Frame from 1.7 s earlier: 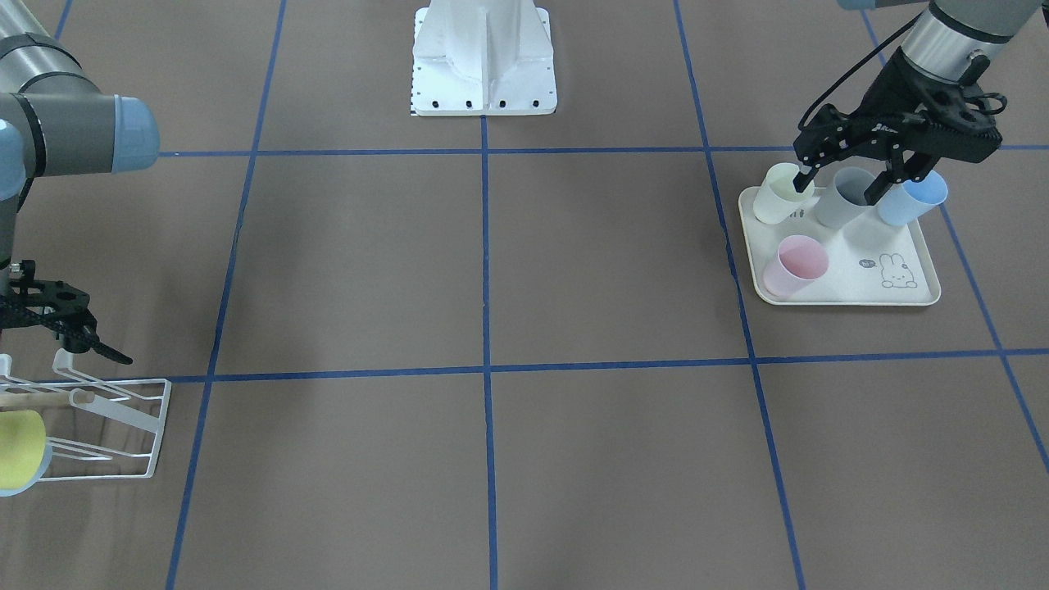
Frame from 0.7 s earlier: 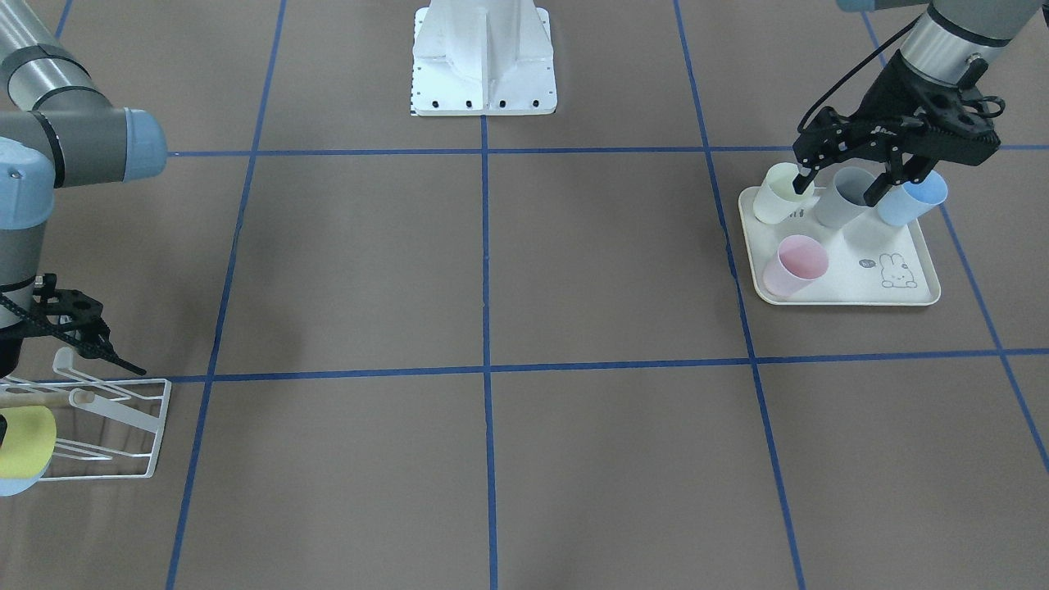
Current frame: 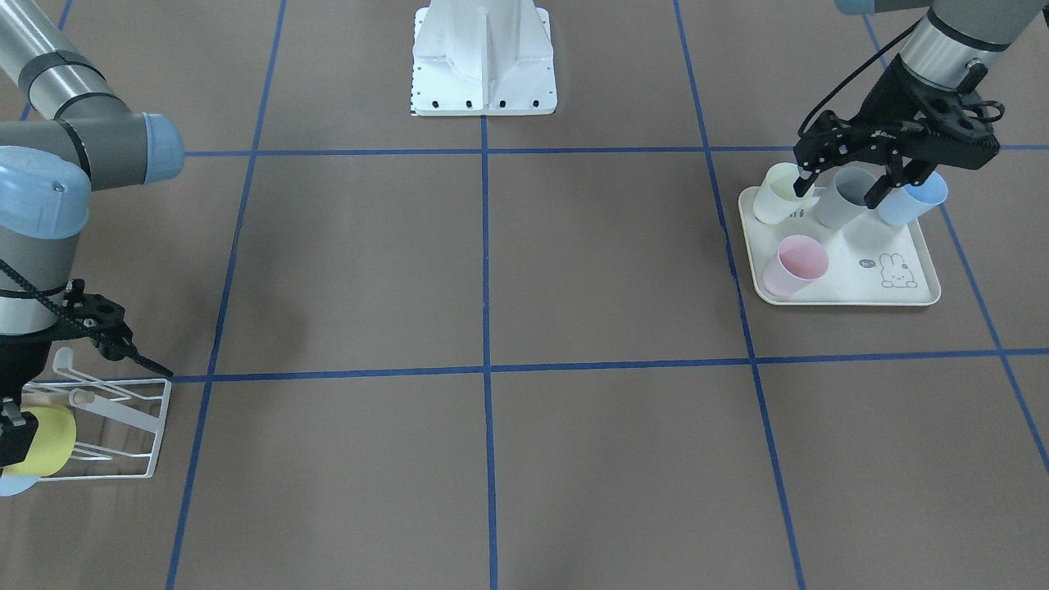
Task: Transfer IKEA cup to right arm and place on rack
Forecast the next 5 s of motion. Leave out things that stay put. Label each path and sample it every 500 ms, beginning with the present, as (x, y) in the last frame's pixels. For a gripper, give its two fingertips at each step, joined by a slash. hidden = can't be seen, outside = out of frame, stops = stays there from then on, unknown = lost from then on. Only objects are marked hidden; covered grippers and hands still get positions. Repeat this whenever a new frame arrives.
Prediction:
yellow cup: (29, 441) (38, 447) (46, 453) (55, 460) stops
pink cup: (795, 265) (795, 265) (795, 265) (795, 265) (795, 265) (795, 265) (795, 265) (800, 262) (805, 258) (809, 254) (723, 232)
robot's left gripper: (865, 205)/(799, 193) (865, 205)/(800, 194) (866, 206)/(800, 194) (882, 207)/(816, 195) (915, 217)/(851, 208) (907, 242)/(847, 238) (858, 258)/(808, 258) (832, 264)/(812, 264) (825, 262)/(824, 262) (845, 252)/(844, 252) (792, 239)/(791, 239)
robot's right gripper: outside outside/(6, 477) outside/(25, 476) (101, 380)/(86, 433) (270, 305)/(227, 352) (364, 248)/(316, 289) (374, 239)/(328, 280) (375, 239)/(328, 279) (377, 238)/(332, 278) (418, 232)/(378, 275) (460, 221)/(432, 268)

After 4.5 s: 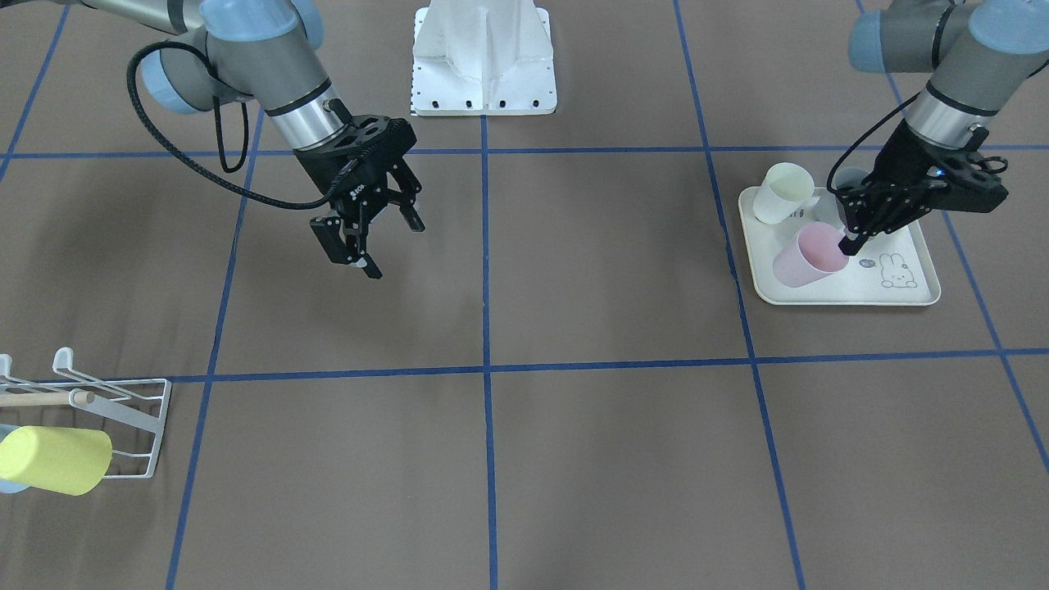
pink cup: (810, 254) (716, 230) (622, 206) (528, 182) (507, 180) (496, 183) (485, 185) (477, 193) (470, 203) (417, 232) (351, 268)
robot's left gripper: (844, 251)/(843, 251) (785, 238)/(784, 238) (655, 194)/(654, 194) (559, 181)/(559, 181) (536, 179)/(535, 179) (521, 185)/(521, 185) (517, 187)/(517, 187) (516, 186)/(515, 185) (552, 192)/(516, 185) (616, 198)/(565, 191) (757, 196)/(698, 187)
robot's right gripper: (423, 232)/(384, 275) (462, 220)/(434, 267) (472, 197)/(451, 246) (478, 181)/(458, 230) (480, 174)/(460, 224) (481, 171)/(462, 221) (483, 174)/(467, 218) (484, 179)/(471, 214) (477, 194)/(460, 229) (435, 251)/(415, 284) (350, 267)/(329, 296)

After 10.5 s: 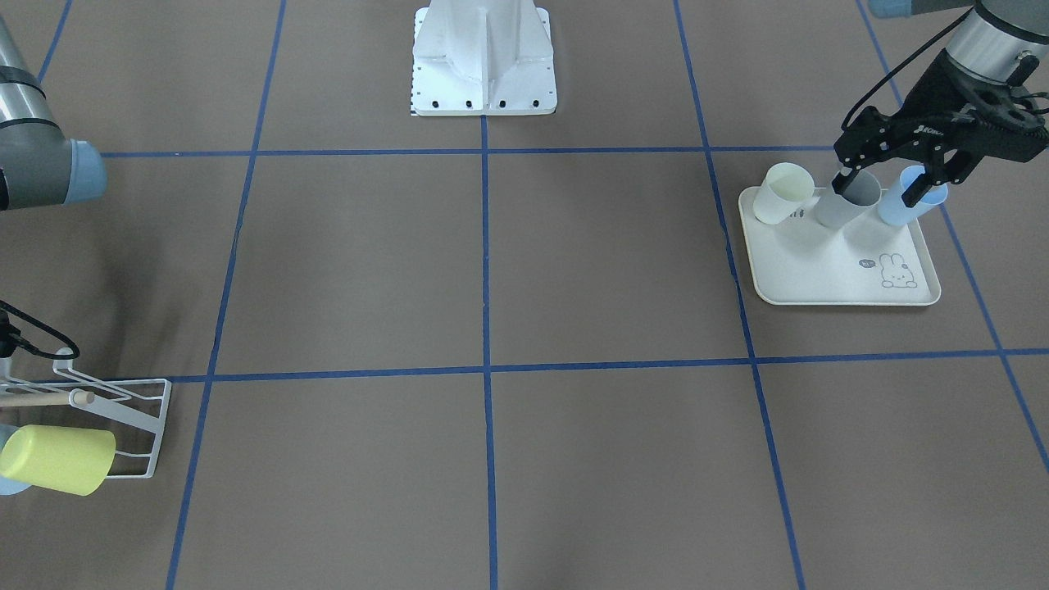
robot's left gripper: (903, 203)/(838, 191) (903, 204)/(838, 191) (903, 203)/(837, 190) (912, 205)/(846, 191) (959, 200)/(890, 185) (989, 198)/(924, 186) (1011, 210)/(949, 202) (1005, 202)/(948, 193) (996, 193)/(941, 183) (981, 191)/(935, 181) (970, 191)/(931, 182)
robot's right gripper: outside outside outside outside (67, 301)/(21, 346) (205, 228)/(148, 279) (291, 203)/(240, 252) (311, 203)/(263, 249) stops

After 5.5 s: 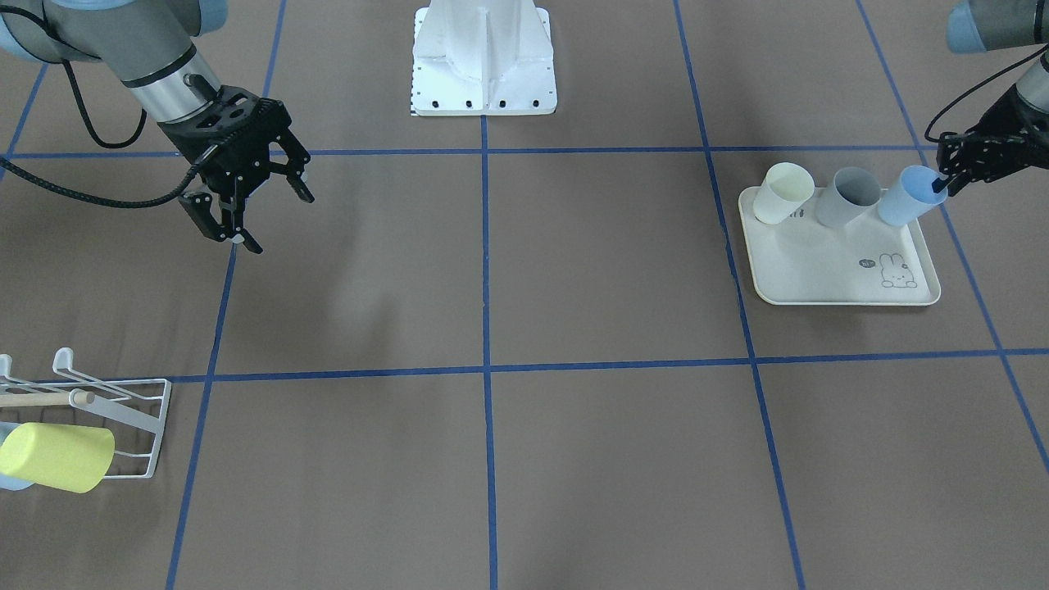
light blue cup: (911, 195) (909, 189) (908, 182) (910, 173) (919, 159) (858, 150) (774, 142) (690, 134) (627, 140) (566, 148) (509, 156)
robot's left gripper: (951, 194)/(934, 190) (937, 193)/(936, 193) (934, 191)/(933, 191) (939, 172)/(938, 172) (953, 158)/(952, 158) (948, 155)/(947, 155) (863, 134)/(862, 133) (735, 132)/(734, 132) (619, 154)/(618, 153) (567, 163)/(566, 163) (541, 152)/(540, 152)
robot's right gripper: (307, 203)/(261, 249) (308, 203)/(261, 249) (314, 201)/(269, 247) (342, 199)/(304, 248) (371, 193)/(339, 243) (403, 176)/(376, 226) (432, 163)/(414, 214) (434, 170)/(412, 223) (457, 174)/(426, 223) (491, 160)/(459, 206) (493, 159)/(462, 204)

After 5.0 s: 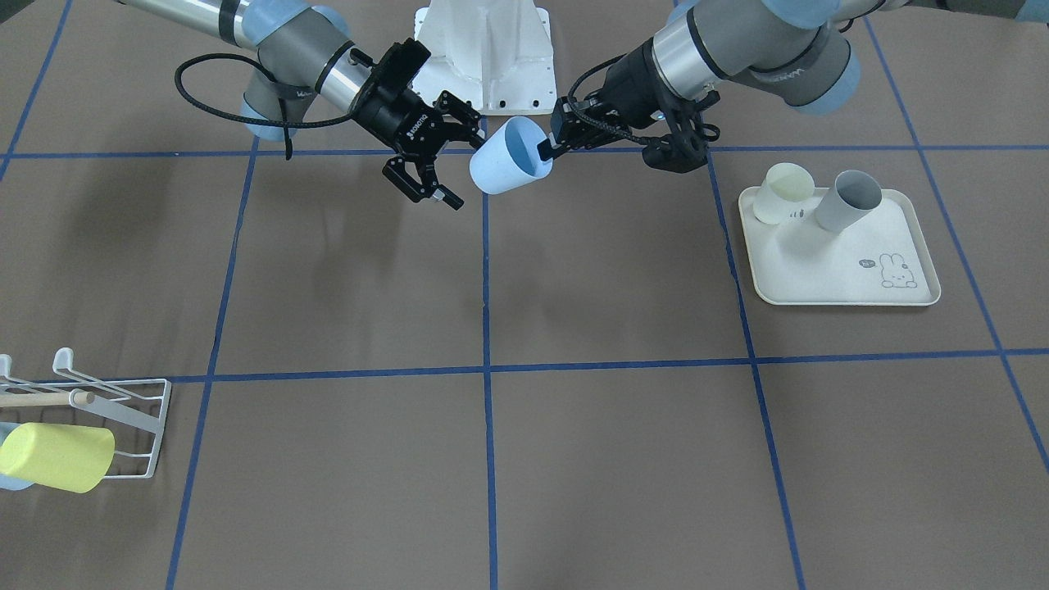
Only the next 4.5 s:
light blue cup: (510, 156) (503, 156) (497, 156) (495, 156) (495, 156) (496, 154) (492, 163) (462, 176) (401, 196) (370, 206)
robot's left gripper: (542, 153)/(541, 153) (529, 150)/(528, 149) (527, 155)/(526, 155) (526, 157)/(525, 156) (527, 157)/(526, 157) (527, 157)/(525, 157) (562, 160)/(520, 149) (611, 178)/(561, 165) (751, 200)/(687, 187) (955, 210)/(878, 196)
robot's right gripper: (493, 159)/(462, 205) (494, 157)/(464, 202) (495, 155)/(465, 199) (493, 158)/(469, 197) (493, 164)/(474, 194) (495, 162)/(476, 192) (492, 165)/(474, 195) (468, 189)/(449, 216) (380, 202)/(362, 224) (199, 222)/(190, 245)

